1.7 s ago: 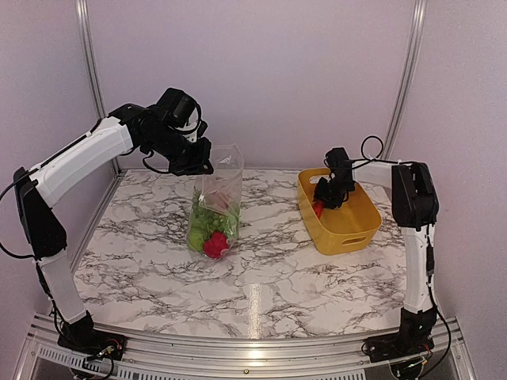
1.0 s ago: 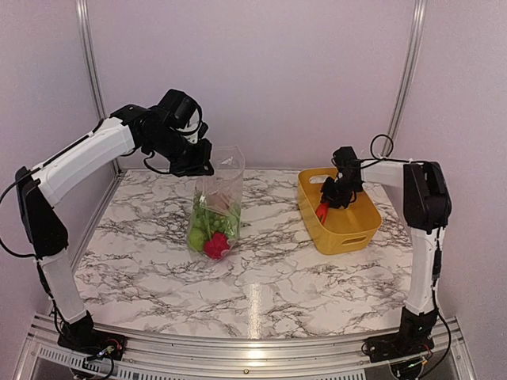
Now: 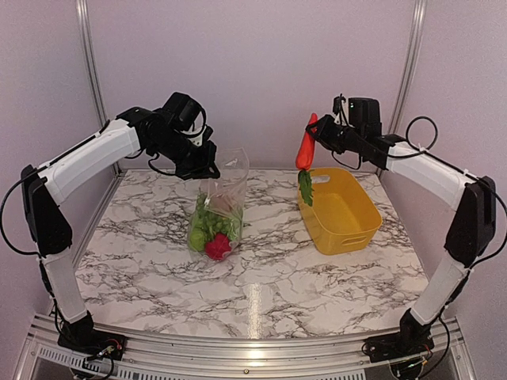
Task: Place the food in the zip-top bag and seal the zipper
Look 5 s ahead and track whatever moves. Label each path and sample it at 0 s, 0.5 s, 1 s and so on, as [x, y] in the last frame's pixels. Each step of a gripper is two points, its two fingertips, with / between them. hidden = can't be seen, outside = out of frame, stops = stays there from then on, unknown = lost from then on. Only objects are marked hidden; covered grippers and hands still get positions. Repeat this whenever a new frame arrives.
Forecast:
clear zip-top bag: [219, 207] [219, 207] [218, 207] [216, 206] [214, 205] [215, 203] [215, 202] [229, 188] [229, 184] [230, 197] [233, 210]
orange toy carrot with green leaves: [307, 156] [273, 141] [244, 133] [234, 153] [227, 170] [228, 178] [228, 177] [230, 180] [224, 181] [225, 192] [233, 205]
robot's left gripper: [218, 176]/[218, 176] [220, 174]/[220, 174] [221, 174]/[221, 174] [216, 171]/[216, 171] [213, 168]/[213, 168] [212, 169]/[212, 169] [212, 170]/[212, 170] [212, 149]/[212, 149] [213, 158]/[213, 158] [221, 171]/[221, 171] [225, 180]/[225, 180]
robot's right gripper: [307, 128]/[312, 132] [273, 94]/[277, 97] [247, 102]/[251, 105] [229, 120]/[233, 122] [230, 137]/[241, 139] [238, 135]/[250, 136] [238, 166]/[242, 166] [243, 128]/[243, 128] [248, 153]/[248, 153] [244, 142]/[253, 143] [237, 180]/[245, 168]

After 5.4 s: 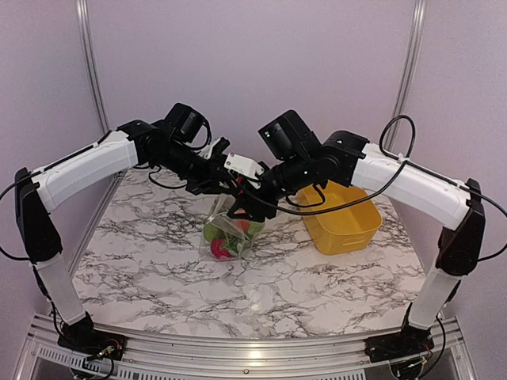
clear zip-top bag: [234, 218] [237, 217] [236, 217] [232, 213] [230, 211] [230, 212] [228, 213] [226, 220] [225, 222] [231, 223] [238, 232]
orange toy carrot with green leaves: [240, 214] [242, 215] [238, 212] [230, 207] [228, 206] [230, 208] [230, 208] [226, 217] [225, 220] [230, 222] [239, 238]
robot's left gripper: [234, 191]/[234, 191] [237, 189]/[237, 189] [208, 168]/[224, 164] [177, 184]/[188, 188] [201, 191]/[209, 197] [205, 190]/[205, 191] [205, 184]/[205, 184] [198, 198]/[198, 198] [197, 202]/[197, 202] [193, 187]/[193, 187] [206, 227]/[206, 227]
robot's right gripper: [230, 215]/[236, 197] [239, 222]/[243, 208] [231, 212]/[231, 212] [228, 189]/[228, 189] [226, 187]/[226, 187] [227, 186]/[227, 186] [217, 171]/[225, 159] [200, 199]/[206, 183] [198, 200]/[200, 192] [228, 164]/[236, 155] [226, 177]/[234, 164]

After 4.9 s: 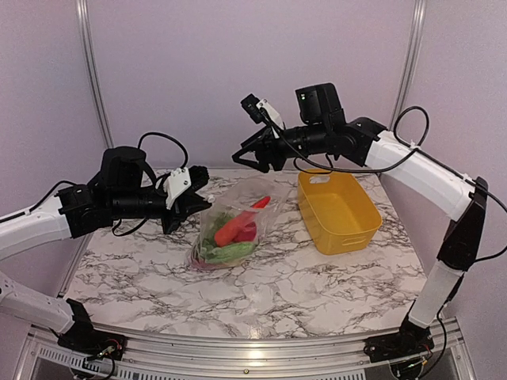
clear zip-top bag: [237, 224] [237, 239] [235, 241] [234, 240] [232, 238] [225, 237] stops
orange toy carrot with green leaves: [236, 225] [240, 246] [239, 246] [238, 244] [237, 242] [234, 237] [232, 236] [233, 235] [233, 239] [231, 245] [231, 245]
robot's left gripper: [210, 204]/[210, 204] [205, 238]/[205, 238] [205, 237]/[205, 237] [205, 232]/[205, 232] [202, 228]/[202, 228] [189, 216]/[189, 216] [176, 208]/[176, 208] [178, 208]/[178, 208] [179, 206]/[179, 206] [183, 207]/[183, 207] [183, 205]/[183, 205]
robot's right gripper: [233, 159]/[241, 148] [212, 239]/[215, 220] [206, 238]/[208, 225] [204, 231]/[205, 226] [205, 223]/[205, 221] [223, 210]/[223, 209] [269, 199]/[269, 198] [283, 197]/[284, 195] [294, 188]/[298, 182] [299, 219]/[306, 209] [279, 230]/[282, 224]

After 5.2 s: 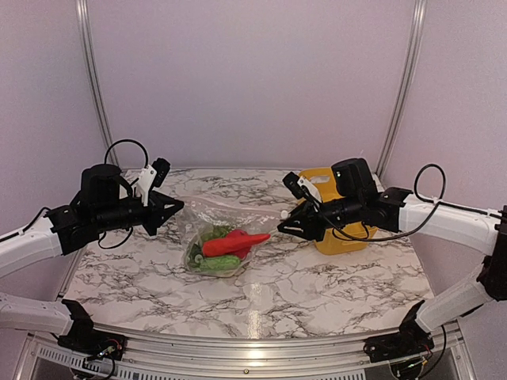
clear zip-top bag: [224, 234] [222, 232] [220, 229] [219, 227] [214, 225] [212, 228] [212, 231] [213, 233] [214, 235] [216, 235] [221, 236]
orange toy carrot with green leaves: [231, 245] [228, 242] [226, 239] [225, 237] [223, 232] [223, 234] [223, 235] [223, 236] [224, 238] [226, 238] [231, 237]
robot's left gripper: [182, 204]/[182, 204] [180, 201]/[180, 201] [178, 197]/[178, 197] [177, 196]/[177, 196] [194, 132]/[204, 144] [241, 170]/[248, 184] [256, 185]/[260, 197] [260, 190]/[265, 203] [261, 200]/[263, 207] [263, 203]/[264, 206] [235, 201]/[235, 204]
robot's right gripper: [278, 228]/[281, 224] [272, 214]/[275, 209] [273, 219]/[275, 214] [274, 216]/[274, 216] [264, 203]/[264, 203] [259, 206]/[259, 206] [259, 208]/[259, 208] [260, 209]/[260, 209] [260, 213]/[260, 213] [264, 212]/[264, 212] [267, 202]/[267, 202]

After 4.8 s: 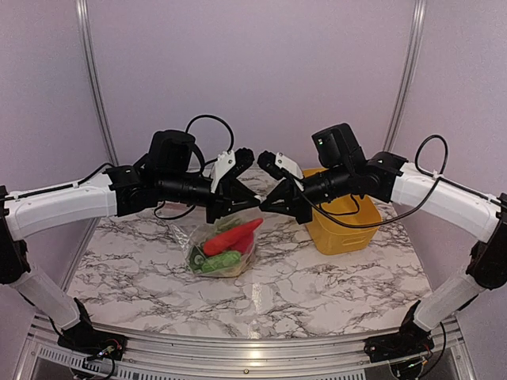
clear zip-top bag: [217, 235] [225, 234] [230, 232] [230, 232] [242, 235] [246, 236] [246, 236] [246, 236] [242, 228] [243, 231] [244, 233]
orange toy carrot with green leaves: [228, 237] [236, 236] [241, 235] [242, 235] [256, 237] [260, 237] [260, 237] [260, 237] [252, 231] [251, 233] [252, 236]
robot's left gripper: [256, 199]/[257, 202] [212, 206]/[213, 208] [180, 214]/[181, 217] [174, 214]/[175, 217] [159, 216]/[169, 231] [185, 219]/[191, 233] [200, 226]/[203, 233] [202, 233]/[204, 236] [203, 214]/[203, 214] [211, 212]/[211, 212] [208, 215]/[208, 215]
robot's right gripper: [263, 207]/[263, 207] [275, 200]/[275, 200] [285, 196]/[285, 196] [284, 196]/[284, 196] [293, 193]/[293, 193] [293, 193]/[293, 193] [292, 194]/[292, 194] [292, 194]/[292, 194] [290, 194]/[294, 188] [229, 187]/[233, 174] [214, 213]/[216, 199]

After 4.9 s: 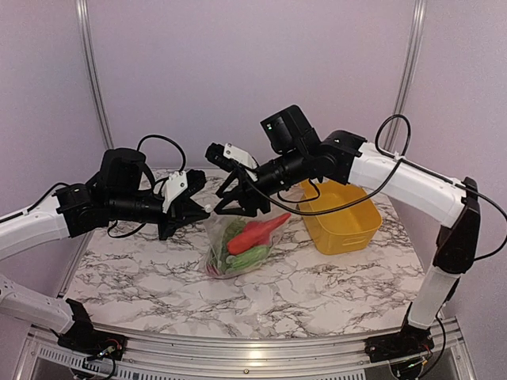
clear zip-top bag: [244, 234] [243, 233] [242, 233] [240, 232] [242, 234] [245, 236] [246, 237] [246, 237] [240, 234] [238, 230] [236, 223]
orange toy carrot with green leaves: [253, 236] [250, 235] [250, 234] [249, 234] [250, 238] [253, 243] [255, 244] [256, 244] [250, 239] [247, 235] [246, 227]
robot's left gripper: [209, 215]/[209, 215] [209, 216]/[209, 216] [207, 213]/[207, 213] [204, 210]/[204, 210] [199, 208]/[203, 216] [208, 212]/[208, 212] [210, 214]/[210, 214] [210, 217]/[210, 217] [195, 204]/[195, 204] [189, 202]/[189, 202] [190, 201]/[190, 201]
robot's right gripper: [216, 211]/[218, 197] [212, 213]/[213, 200] [208, 209]/[209, 205] [209, 210]/[210, 203] [210, 208]/[210, 207] [213, 211]/[213, 210] [211, 218]/[213, 206] [210, 214]/[211, 212] [242, 199]/[242, 198] [290, 193]/[290, 192] [297, 194]/[297, 193]

